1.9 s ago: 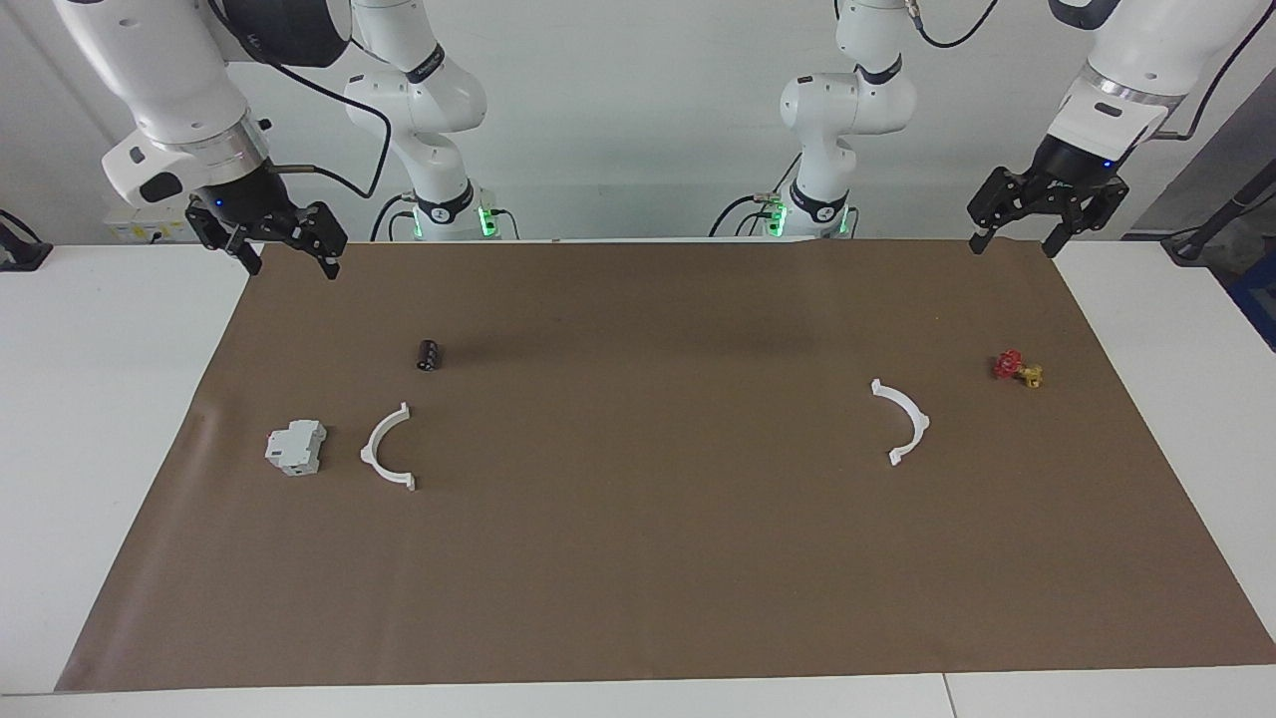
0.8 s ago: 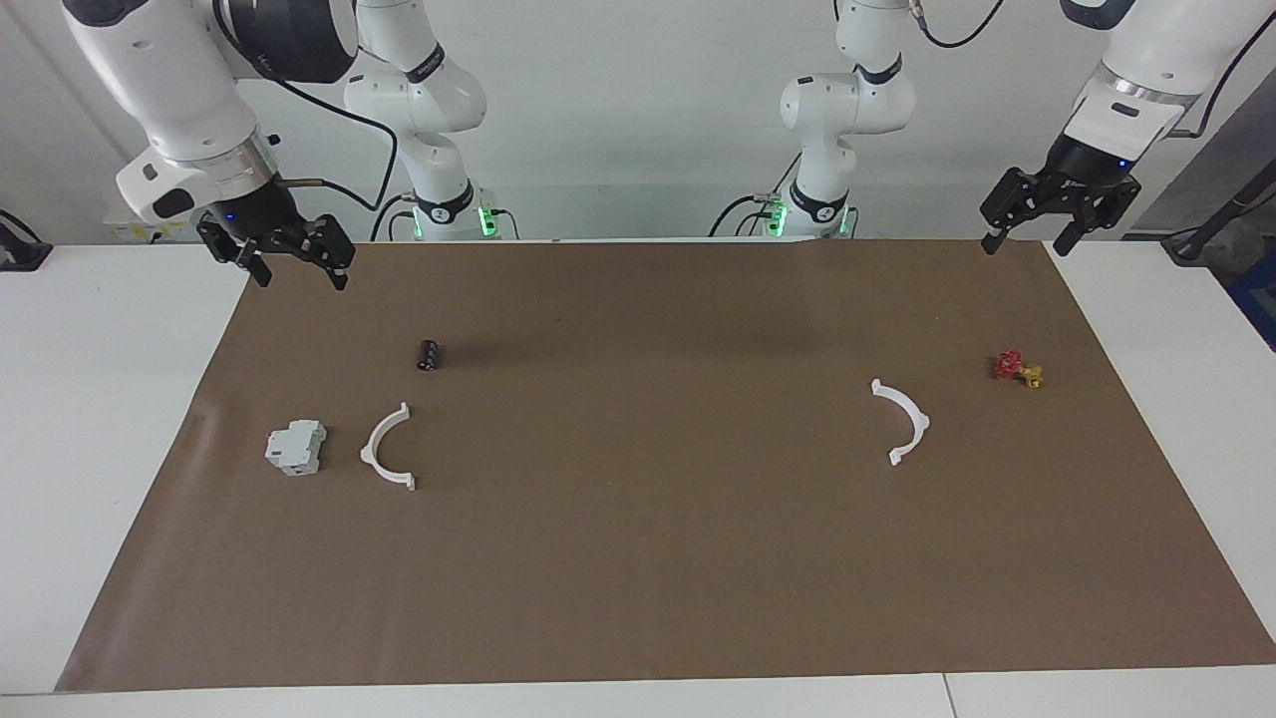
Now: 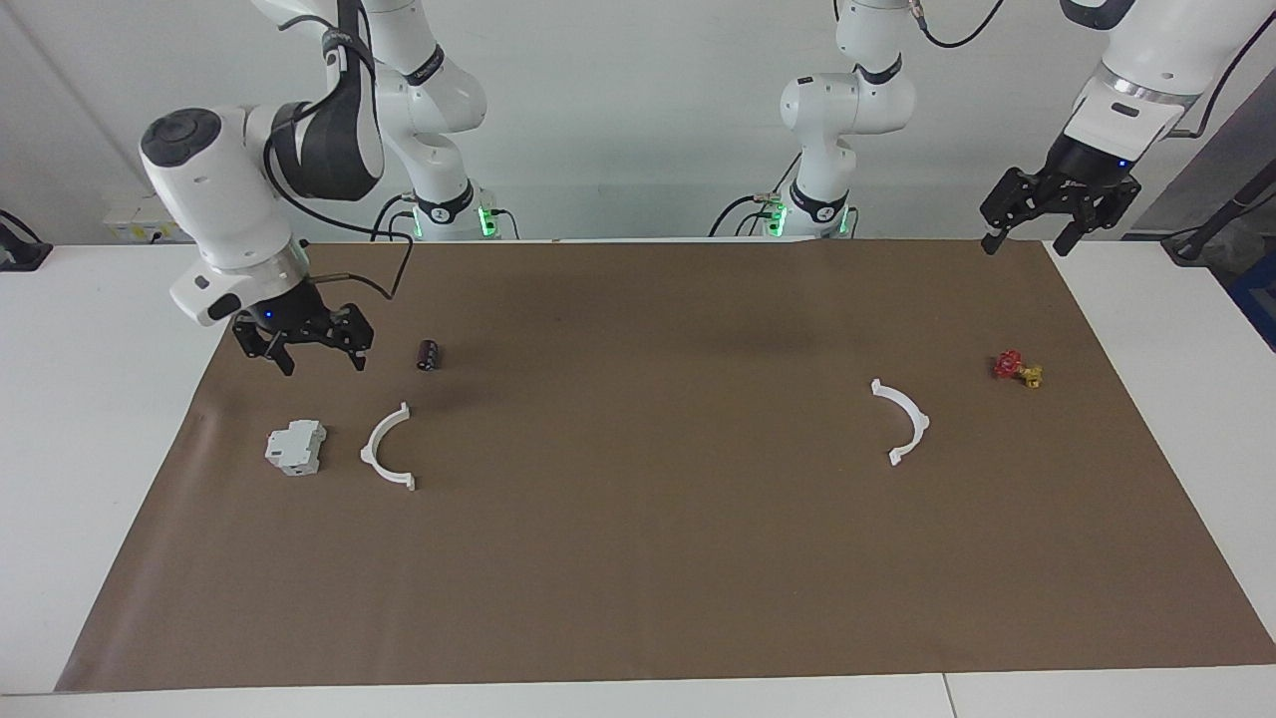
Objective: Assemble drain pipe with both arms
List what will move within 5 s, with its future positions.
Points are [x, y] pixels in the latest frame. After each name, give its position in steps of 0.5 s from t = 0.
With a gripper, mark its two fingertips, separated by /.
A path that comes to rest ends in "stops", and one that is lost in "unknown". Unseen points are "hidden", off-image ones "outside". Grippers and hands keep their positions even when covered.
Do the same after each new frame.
white half-ring pipe clamp: [387, 447] [387, 447] [387, 447] [387, 444] [402, 445] [484, 430] [607, 403] [643, 407] stops
robot's right gripper: [291, 370]/[357, 366] [318, 441]/[380, 433] [335, 458]/[391, 440] [343, 460]/[378, 448] [366, 458]/[378, 455] [457, 431]/[470, 431] [592, 397]/[604, 397] [623, 409]/[635, 409] [625, 412]/[637, 412] [597, 401]/[649, 401] [431, 360]/[492, 367]

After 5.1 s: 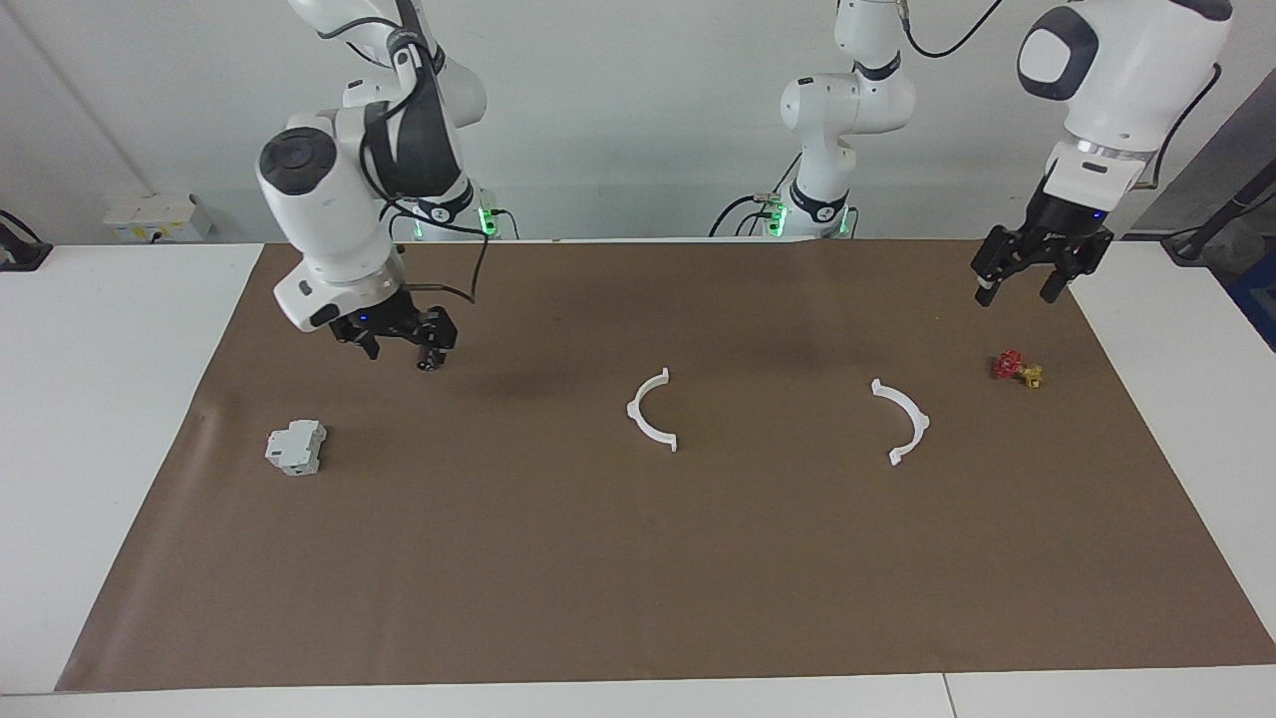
white half-ring pipe clamp: [903, 421] [903, 421] [903, 421] [903, 421] [902, 421] [892, 424] [847, 415] [742, 412] [716, 417] [706, 412] [697, 409]
robot's left gripper: [989, 301]/[1049, 297] [939, 396]/[985, 383] [904, 426]/[942, 407] [896, 427]/[936, 410] [901, 427]/[931, 415] [914, 422]/[923, 419] [855, 411]/[866, 407] [739, 405]/[749, 402] [726, 412]/[736, 409] [712, 406]/[722, 403] [709, 404]/[719, 401]
robot's right gripper: [377, 355]/[439, 359] [257, 318]/[322, 322] [198, 247]/[274, 252] [218, 244]/[292, 246] [237, 248]/[311, 250] stops

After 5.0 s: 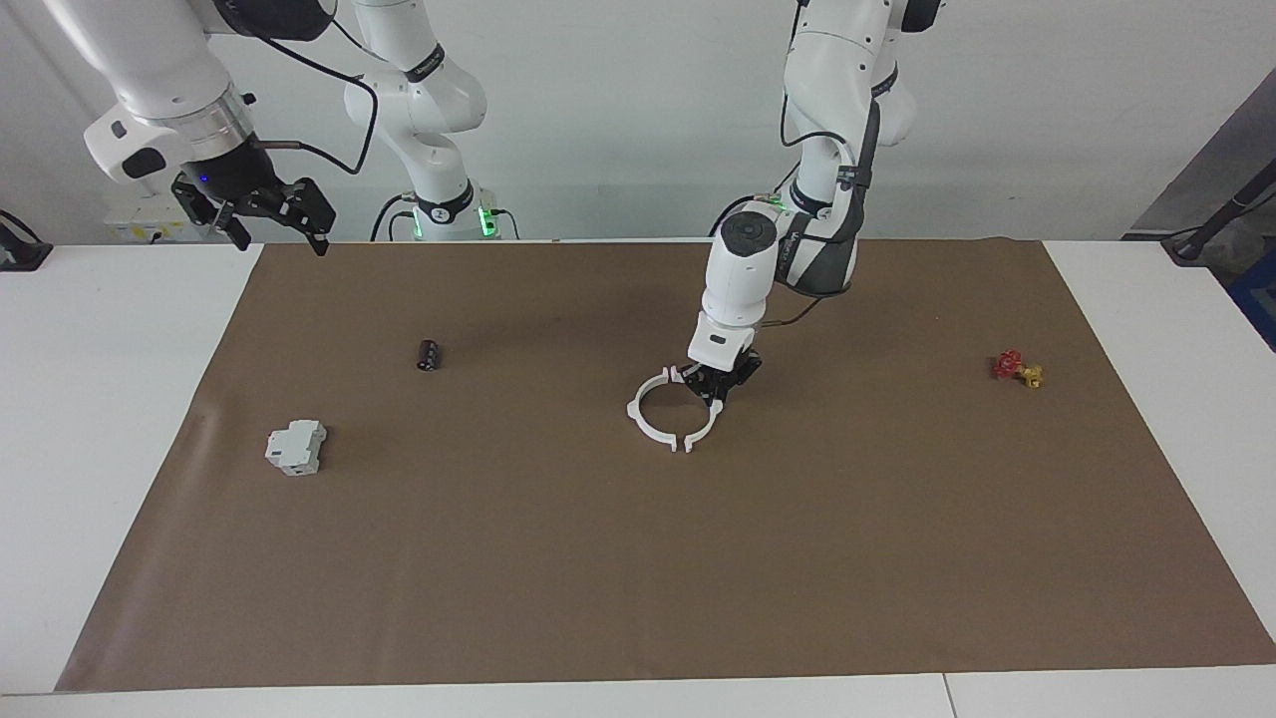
robot's left gripper: [709, 404]/[719, 401] [705, 403]/[715, 400] [700, 401]/[710, 399] [694, 401]/[713, 397] [683, 402]/[730, 390] [773, 400]/[824, 387] [909, 364]/[967, 356] [974, 336]/[1034, 331] [975, 269]/[1040, 265] [981, 236]/[1048, 233] [992, 235]/[1059, 232]

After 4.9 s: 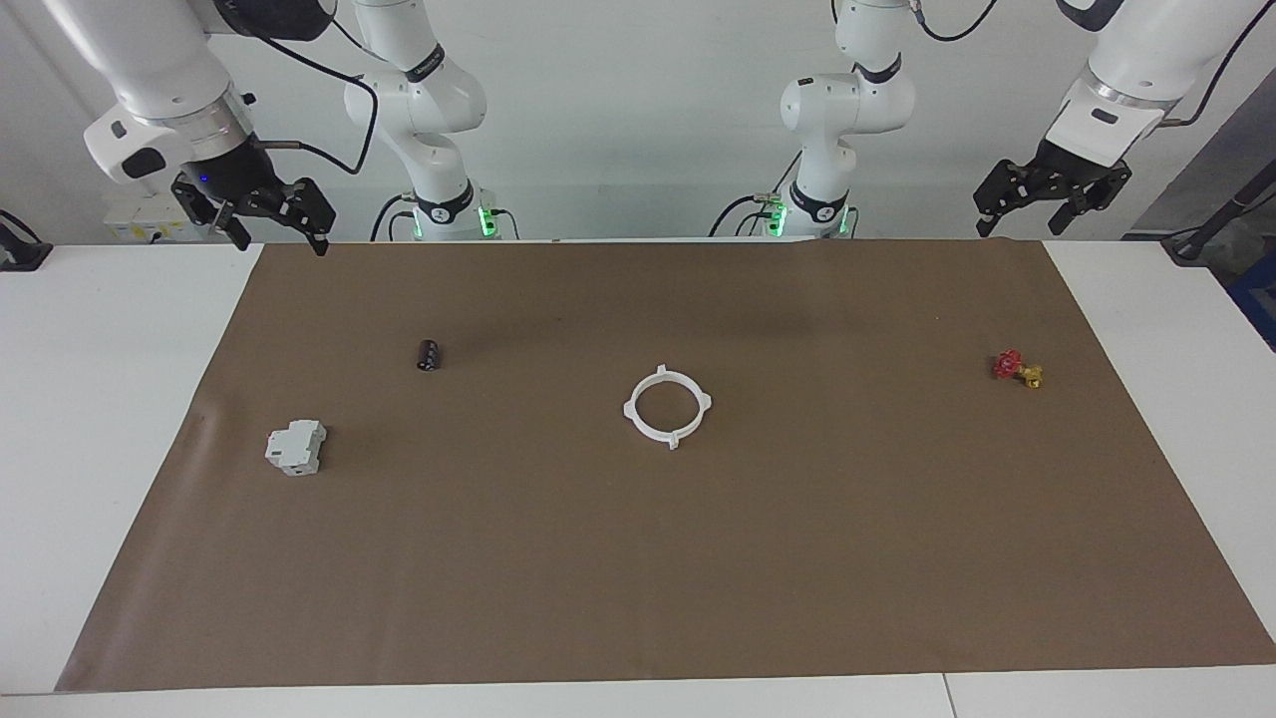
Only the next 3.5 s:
robot's left gripper: [990, 232]/[1057, 229] [993, 242]/[1061, 239] [987, 242]/[1056, 240] [963, 243]/[1034, 243] [969, 236]/[1040, 237] [978, 234]/[1052, 235] [952, 252]/[1025, 255] [957, 252]/[1029, 254]

